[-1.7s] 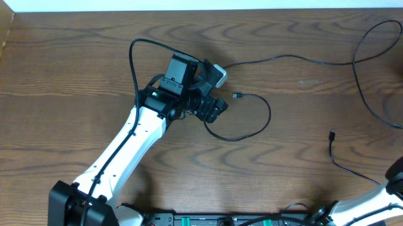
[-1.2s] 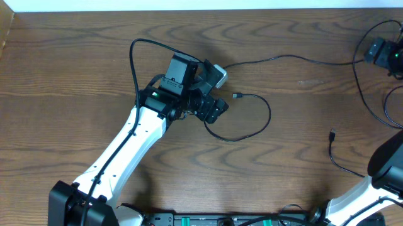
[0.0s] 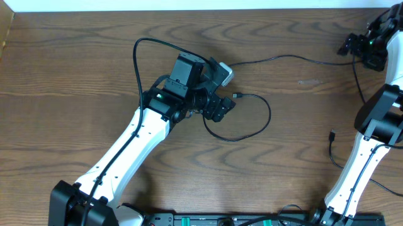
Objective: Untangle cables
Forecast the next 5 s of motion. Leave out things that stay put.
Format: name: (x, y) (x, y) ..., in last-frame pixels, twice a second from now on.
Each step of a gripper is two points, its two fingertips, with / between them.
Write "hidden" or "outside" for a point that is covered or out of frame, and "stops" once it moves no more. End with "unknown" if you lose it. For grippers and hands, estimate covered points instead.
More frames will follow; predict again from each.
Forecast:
long black cable: (309, 82) (309, 81) (303, 83) (271, 83) (250, 79) stops
robot's left gripper: (216, 88)/(234, 104) (215, 88)/(234, 104) (215, 89)/(234, 104) (216, 89)/(233, 104) (214, 94)/(231, 108) (212, 98)/(230, 112) (232, 114)/(245, 134) (243, 125)/(255, 145) (242, 120)/(254, 139) stops
robot's right gripper: (340, 52)/(365, 64) (340, 50)/(361, 60) (340, 64)/(340, 64) (295, 11)/(295, 11) (268, 47)/(300, 40) (305, 66)/(339, 78) (339, 56)/(377, 73) (366, 35)/(401, 61) outside (349, 130)/(355, 160) (339, 135)/(349, 164)

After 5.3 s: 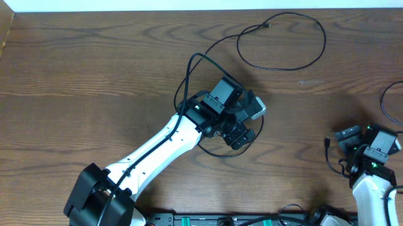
black USB cable: (365, 146) (365, 146) (365, 146) (364, 143) (362, 135) (385, 108) (389, 107) (393, 106) stops
robot's right gripper: (349, 132)/(364, 160) outside outside outside outside outside outside outside outside outside outside

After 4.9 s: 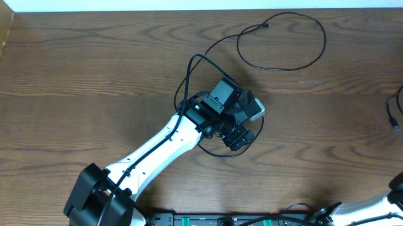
long black cable: (249, 78) (249, 78) (249, 78) (249, 75) (251, 70) (255, 61) (260, 53) stops
robot's left gripper: (240, 121)/(252, 141) (227, 112)/(244, 127) (181, 91)/(200, 87) (175, 97)/(195, 94) (174, 102)/(194, 99) (177, 99)/(197, 96) (182, 101)/(202, 99) stops
robot's right gripper: outside (303, 59)/(330, 61) (253, 99)/(271, 88) (253, 105)/(253, 105) (287, 29)/(287, 29) (282, 54)/(309, 54) (253, 67)/(279, 60) (270, 66)/(297, 59) (272, 55)/(287, 77) (276, 66)/(280, 76) (282, 82)/(282, 82)

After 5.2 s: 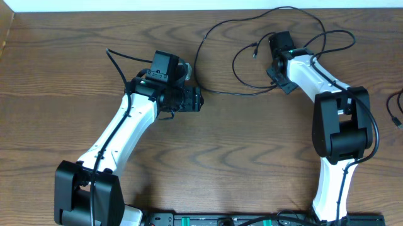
long black cable: (259, 55) (265, 54) (288, 63) (307, 72) (310, 77) (310, 77) (310, 77) (310, 75) (318, 74) (333, 68) (339, 65)
robot's right gripper: (284, 84)/(284, 84) (295, 77)/(295, 77) outside outside (376, 61)/(397, 83) (282, 83)/(308, 72) (286, 93)/(306, 78) (294, 88)/(294, 88) (316, 84)/(316, 84) outside outside

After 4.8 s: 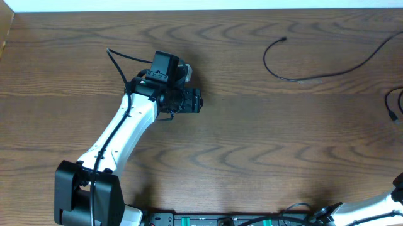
robot's right gripper: outside (401, 59)/outside (326, 52)/(347, 73) (313, 65)/(320, 81) (309, 55)/(319, 75) (327, 47)/(340, 70) (322, 65)/(334, 85) (319, 75)/(328, 92) (324, 77)/(332, 91) (331, 85)/(331, 85) outside

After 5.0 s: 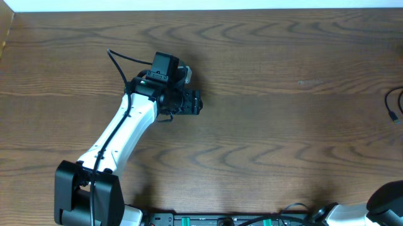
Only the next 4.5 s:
robot's left gripper: (181, 105)/(201, 105) (181, 105)/(201, 105) (177, 99)/(197, 100) (139, 97)/(165, 101) (100, 136)/(130, 137) (99, 140)/(129, 141) (71, 150)/(105, 149) (45, 167)/(82, 163) (40, 178)/(78, 174) (42, 179)/(79, 175)
robot's right gripper: outside outside outside outside (371, 99)/outside outside outside outside (317, 133)/(351, 127) (288, 127)/(318, 125)

